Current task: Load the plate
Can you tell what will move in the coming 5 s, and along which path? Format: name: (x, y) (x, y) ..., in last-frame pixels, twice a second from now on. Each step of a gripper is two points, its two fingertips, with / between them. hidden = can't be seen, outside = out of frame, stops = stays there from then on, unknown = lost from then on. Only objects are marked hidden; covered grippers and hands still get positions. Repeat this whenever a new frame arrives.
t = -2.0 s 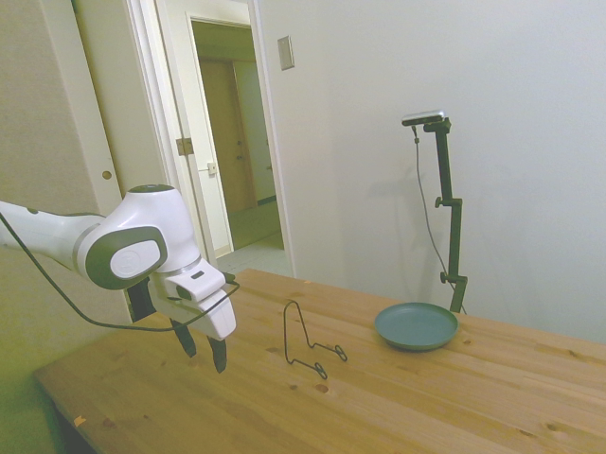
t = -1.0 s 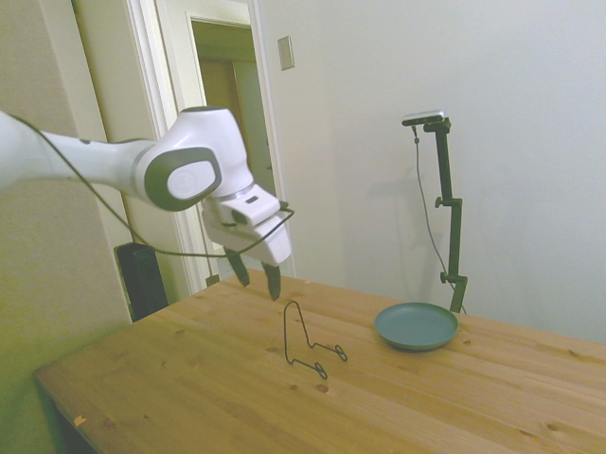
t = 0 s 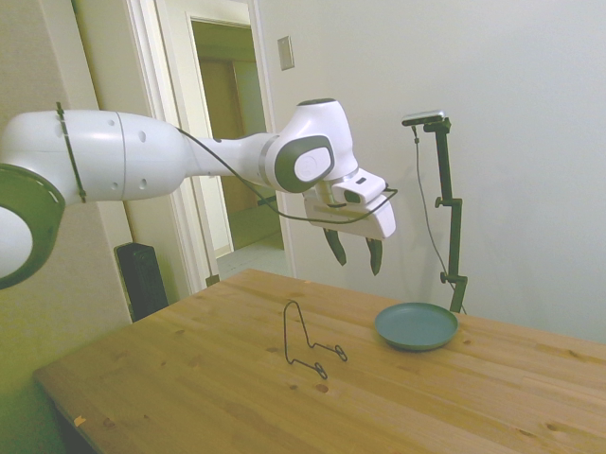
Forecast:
teal plate: (416, 326) (416, 326) (416, 326) (416, 326) (416, 326) (416, 326) (416, 326) (416, 326) (417, 327) (424, 329) (424, 336)
gripper: (375, 271)/(346, 262) (395, 282)/(365, 273) (402, 301)/(373, 292) (398, 312)/(370, 303) (390, 319)/(363, 312) (387, 320)/(360, 313) (391, 320)/(365, 314) (396, 321)/(371, 316) (397, 322)/(375, 318) (395, 324)/(383, 321) (390, 320)/(389, 320)

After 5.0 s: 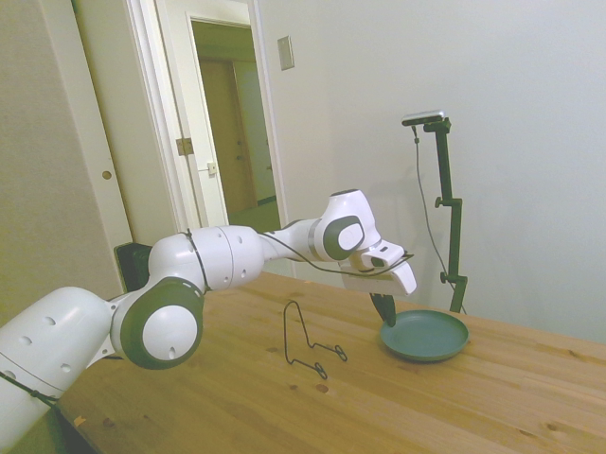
teal plate: (424, 336) (419, 328) (396, 292) (354, 297) (324, 306) (310, 301) (307, 304) (301, 306) (297, 309) stops
gripper: (390, 320)/(389, 320) (385, 304)/(385, 304) (366, 262)/(366, 262) (332, 251)/(332, 251) (295, 267)/(295, 267) (282, 264)/(282, 264) (282, 266)/(282, 266) (277, 270)/(277, 270) (273, 273)/(273, 273) stops

